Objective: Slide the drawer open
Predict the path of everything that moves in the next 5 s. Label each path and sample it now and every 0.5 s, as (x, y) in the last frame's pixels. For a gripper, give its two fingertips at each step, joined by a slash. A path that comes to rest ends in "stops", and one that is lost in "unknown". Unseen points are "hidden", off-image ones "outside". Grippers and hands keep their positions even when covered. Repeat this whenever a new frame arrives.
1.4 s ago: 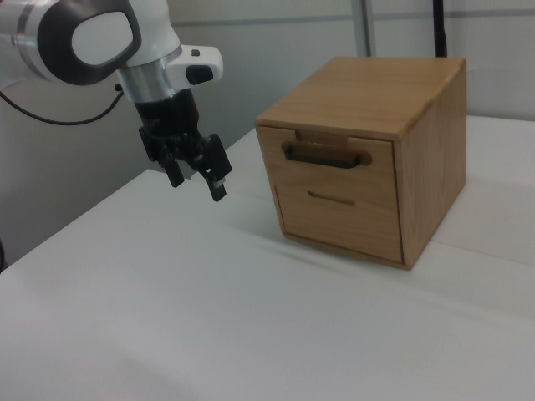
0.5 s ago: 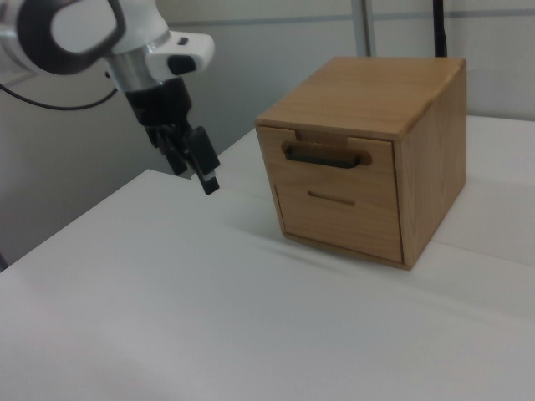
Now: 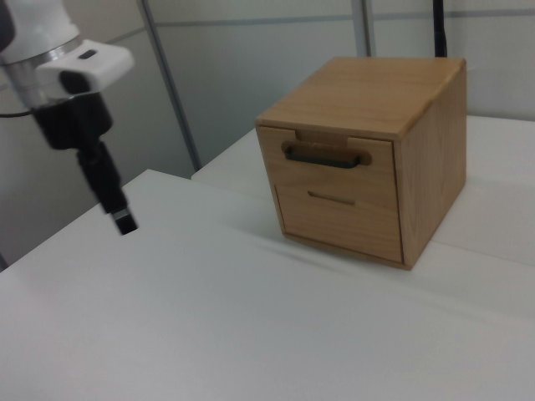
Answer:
wooden drawer with black handle: (349, 147) (349, 147) (349, 147) (349, 147) (349, 147) (349, 147) (349, 147) (349, 147) (347, 149) (337, 161) (324, 175)
gripper: (134, 231)/(123, 202) (37, 296)/(52, 255) (72, 326)/(103, 280) (145, 277)/(179, 231) (213, 223)/(235, 177) (278, 189)/(295, 145) (318, 186)/(330, 143) (321, 190)/(329, 156) (322, 174)/(324, 162) (322, 173)/(323, 165) (313, 203)/(316, 196)

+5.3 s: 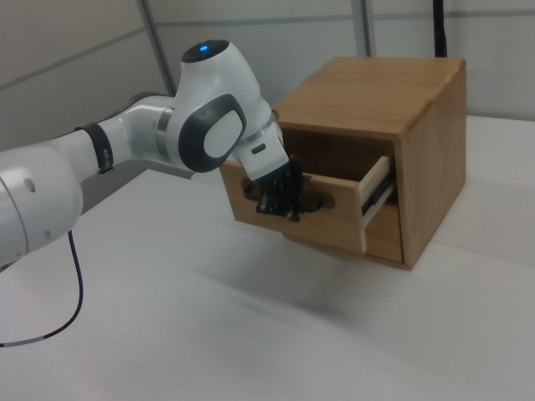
wooden drawer with black handle: (316, 184) (306, 195) (296, 206) (291, 212) stops
gripper: (300, 222)/(303, 216) (276, 245)/(281, 238) (264, 254)/(269, 248) (268, 242)/(273, 236) (265, 199)/(274, 182) (251, 168)/(264, 127) (223, 175)/(219, 136) (211, 195)/(187, 169) (246, 208)/(205, 199) (246, 209)/(204, 202) (236, 205)/(195, 192)

